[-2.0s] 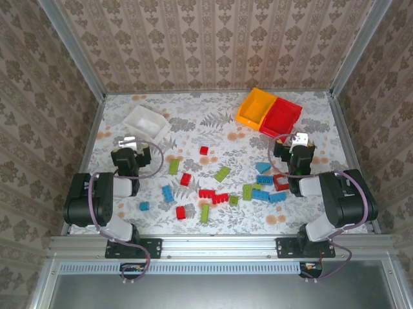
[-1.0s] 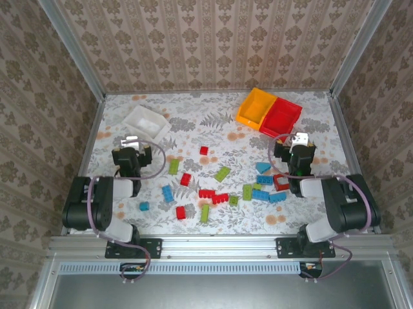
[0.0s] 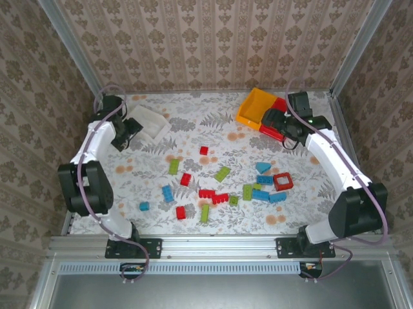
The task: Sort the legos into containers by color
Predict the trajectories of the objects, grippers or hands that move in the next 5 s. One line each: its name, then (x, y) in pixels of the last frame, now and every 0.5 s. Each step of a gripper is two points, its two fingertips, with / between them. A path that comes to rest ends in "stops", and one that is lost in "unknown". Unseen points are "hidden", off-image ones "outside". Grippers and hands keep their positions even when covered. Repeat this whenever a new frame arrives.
white plastic bin: (146, 124) (146, 124) (156, 127) (175, 128) (196, 133) (197, 135) (192, 133) stops
yellow plastic bin: (256, 109) (256, 109) (256, 109) (257, 109) (255, 112) (242, 124) (228, 130) (223, 130) stops
red plastic bin: (281, 119) (281, 119) (281, 119) (282, 120) (282, 119) (271, 126) (257, 130) (252, 129) stops
small red square brick: (204, 151) (204, 151) (204, 151) (204, 151) (205, 158) (207, 166) stops
robot's left gripper: (125, 144)/(137, 132) (136, 137)/(143, 130) (144, 135)/(145, 134) (163, 134)/(165, 134) (185, 133)/(187, 132) (195, 144)/(197, 144) (174, 134)/(176, 134) (179, 135)/(181, 135) (178, 133)/(180, 133) (172, 131)/(182, 130) (166, 134)/(178, 131)
robot's right gripper: (267, 119)/(285, 129) (259, 120)/(277, 128) (264, 114)/(280, 122) (264, 111)/(274, 115) (266, 116)/(271, 117) (256, 125)/(261, 126) (240, 133)/(245, 133) (234, 131)/(239, 131) (234, 131)/(241, 131) (233, 123)/(246, 123) (244, 130)/(257, 131)

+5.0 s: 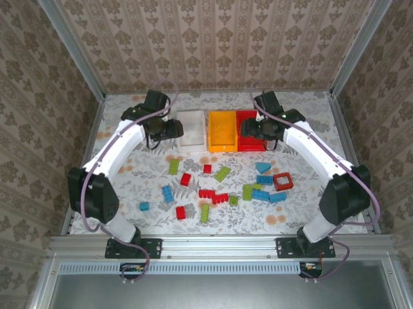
blue sloped brick: (263, 167) hidden (263, 167) (262, 167) (261, 165) (258, 155) (250, 133) (251, 139) hidden (251, 139) (251, 139)
robot's left gripper: (166, 135)/(179, 133) (177, 164)/(190, 163) (187, 166)/(201, 166) (187, 165)/(201, 165) (187, 164)/(202, 165) (191, 158)/(205, 158) (195, 146)/(210, 146) (195, 157)/(208, 158) (190, 176)/(204, 179) (200, 165)/(214, 166) (203, 168)/(209, 168)
robot's right gripper: (245, 131)/(258, 133) (248, 165)/(263, 166) (258, 164)/(276, 170) (258, 161)/(272, 171) (257, 162)/(266, 169) (258, 148)/(264, 152) (247, 130)/(255, 135) (245, 126)/(257, 131) (236, 167)/(250, 168) (229, 163)/(244, 163) (229, 163)/(244, 164)

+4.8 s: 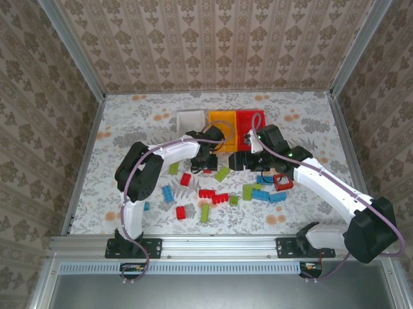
small red square brick: (207, 169) (203, 158) (199, 148) (196, 140) (194, 140) (194, 140) (194, 140) hidden hidden hidden hidden
long green brick: (222, 174) (222, 174) (222, 174) (222, 174) (222, 174) (222, 174) (221, 151) (221, 142) (220, 138) (220, 135) (220, 135)
robot's left gripper: (201, 168)/(211, 169) (198, 159)/(204, 159) (190, 131)/(196, 130) (191, 138)/(200, 136) (183, 134)/(195, 131) (182, 152)/(195, 151) (176, 152)/(189, 152) (178, 153)/(191, 152) (182, 155)/(195, 154) (214, 159)/(226, 162) (188, 181)/(202, 180)
robot's right gripper: (229, 163)/(244, 164) (228, 161)/(242, 161) (223, 157)/(236, 157) (222, 162)/(237, 162) (216, 172)/(233, 176) (216, 170)/(228, 175) (218, 153)/(225, 155) (216, 131)/(224, 133) (216, 128)/(230, 130) (252, 146)/(266, 148) (236, 169)/(250, 169)

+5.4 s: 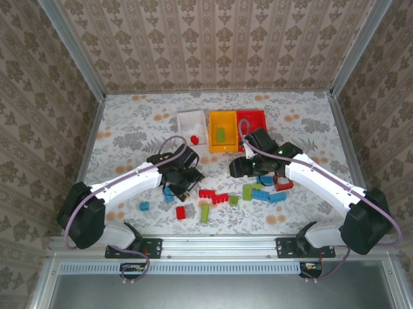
long red brick: (206, 194) (208, 192) (204, 161) (198, 136) (197, 136) hidden hidden hidden hidden hidden hidden
long blue brick: (265, 180) (265, 180) (265, 180) (265, 180) (265, 180) (265, 180) (265, 180) (265, 180) (261, 164) (256, 145) (252, 130)
robot's left gripper: (189, 195)/(200, 182) (204, 197)/(208, 187) (200, 163)/(203, 159) (194, 132)/(198, 130) (191, 133)/(199, 130) (194, 132)/(206, 129) (211, 157)/(224, 161) (211, 155)/(224, 159) (211, 154)/(224, 158) (213, 139)/(226, 142) (207, 141)/(220, 144)
robot's right gripper: (232, 171)/(246, 170) (230, 172)/(243, 170) (230, 170)/(243, 168) (216, 145)/(229, 143) (215, 142)/(228, 139) (251, 158)/(267, 163) (257, 166)/(269, 180) (259, 170)/(266, 184) (260, 171)/(263, 176) (250, 126)/(255, 130) (246, 124)/(255, 130)

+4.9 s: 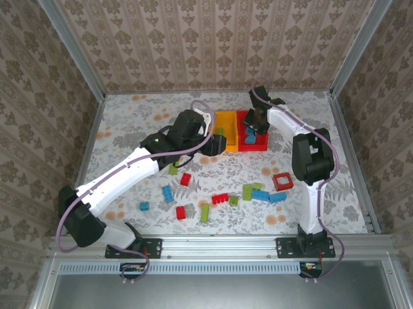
long green brick: (174, 167) (174, 167) (174, 167) (173, 162) (190, 146) (220, 130) (229, 137) stops
robot's left gripper: (210, 139)/(223, 142) (168, 154)/(183, 152) (163, 165)/(178, 165) (170, 170)/(176, 170) (187, 140)/(193, 141) (221, 133)/(226, 133) (223, 134)/(233, 133) (205, 133)/(217, 131) (131, 176)/(144, 168) (119, 189)/(133, 180) (120, 188)/(134, 180)
robot's right gripper: (247, 125)/(255, 130) (242, 124)/(254, 129) (198, 163)/(210, 159) (197, 163)/(209, 159) (215, 140)/(230, 139) (237, 123)/(251, 126) (242, 129)/(256, 132) (221, 151)/(236, 147) (167, 199)/(181, 188) (163, 200)/(178, 192) (168, 194)/(174, 191)

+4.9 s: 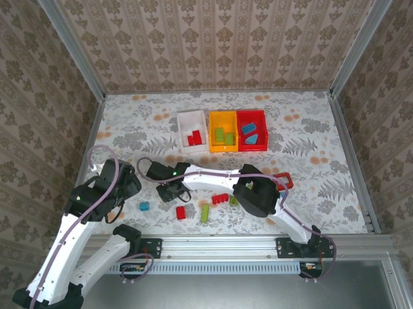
short red brick: hidden (186, 180) (186, 180) (186, 180) (186, 180) (186, 180) (189, 158) (189, 136) (189, 126) stops
robot's left gripper: (118, 189)/(133, 181) (151, 165)/(165, 161) (204, 136)/(217, 135) (202, 146)/(215, 146) (176, 171)/(192, 171) (179, 179)/(191, 181) (183, 164)/(190, 165) (186, 125)/(192, 125) (183, 128)/(194, 127) (172, 122)/(184, 119) (117, 161)/(131, 153)
robot's right gripper: (166, 195)/(173, 192) (191, 159)/(198, 157) (251, 124)/(258, 124) (249, 125)/(261, 126) (235, 122)/(252, 123) (224, 157)/(238, 157) (221, 152)/(235, 152) (216, 126)/(230, 127) (217, 129)/(230, 131) (203, 156)/(216, 151) (159, 217)/(166, 200)

